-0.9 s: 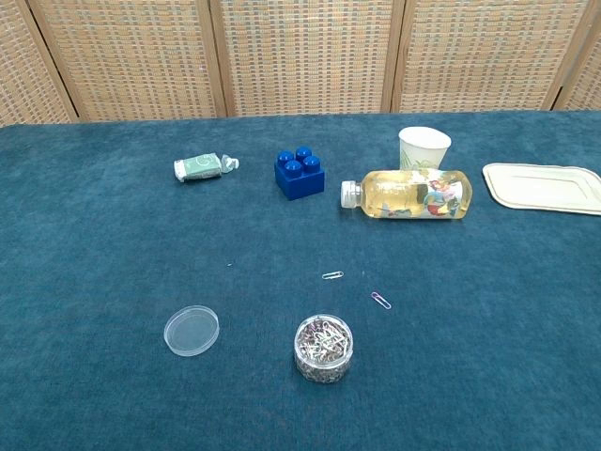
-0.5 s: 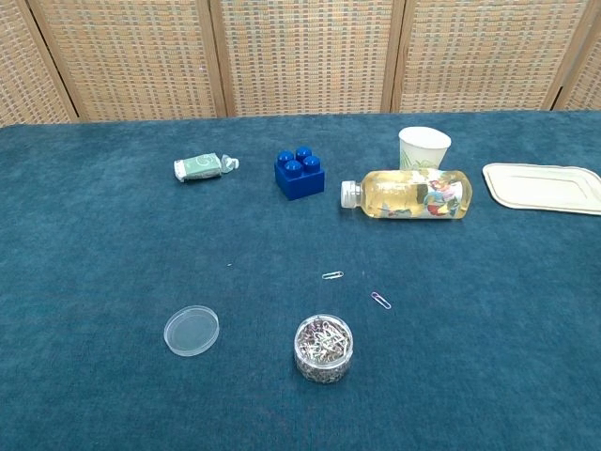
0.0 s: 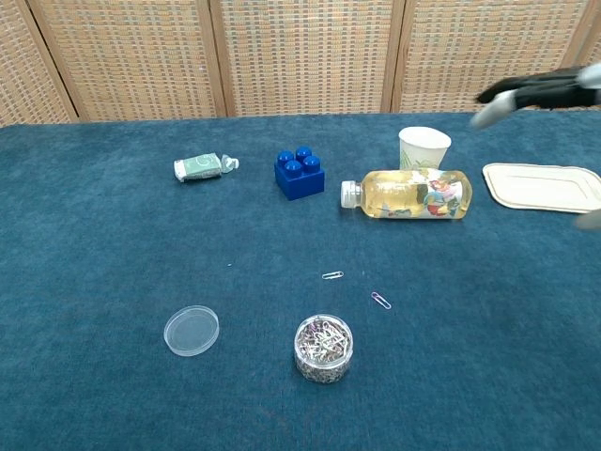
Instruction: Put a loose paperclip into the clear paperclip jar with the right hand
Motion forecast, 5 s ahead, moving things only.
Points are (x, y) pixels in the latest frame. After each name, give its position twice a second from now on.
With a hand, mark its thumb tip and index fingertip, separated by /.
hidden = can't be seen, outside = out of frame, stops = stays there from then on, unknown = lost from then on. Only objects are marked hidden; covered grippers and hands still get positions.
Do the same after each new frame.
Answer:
silver paperclip: (332, 275) (332, 275) (332, 275) (332, 275) (332, 275) (333, 275) (334, 275) (333, 274) (333, 267) (321, 280) (306, 313)
five-fingered robot hand: (577, 223)/(473, 125) (428, 240)/(374, 192) (337, 258)/(317, 243) (332, 272)/(319, 264) (334, 279)/(322, 271) (339, 281)/(327, 273) (341, 281)/(331, 273) (341, 276)/(334, 270) (339, 268)/(337, 264) (328, 279)/(325, 275) (313, 310)/(309, 307)

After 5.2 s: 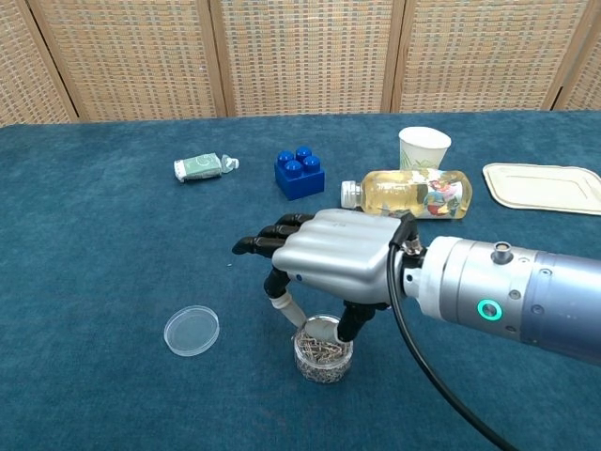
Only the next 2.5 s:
silver paperclip: (300, 331) (311, 333) (321, 335) (322, 340) stops
five-fingered robot hand: (307, 327)/(303, 324) (318, 329)/(315, 325) (333, 329)/(323, 320) (366, 308)/(325, 274) (429, 231)/(362, 179) outside

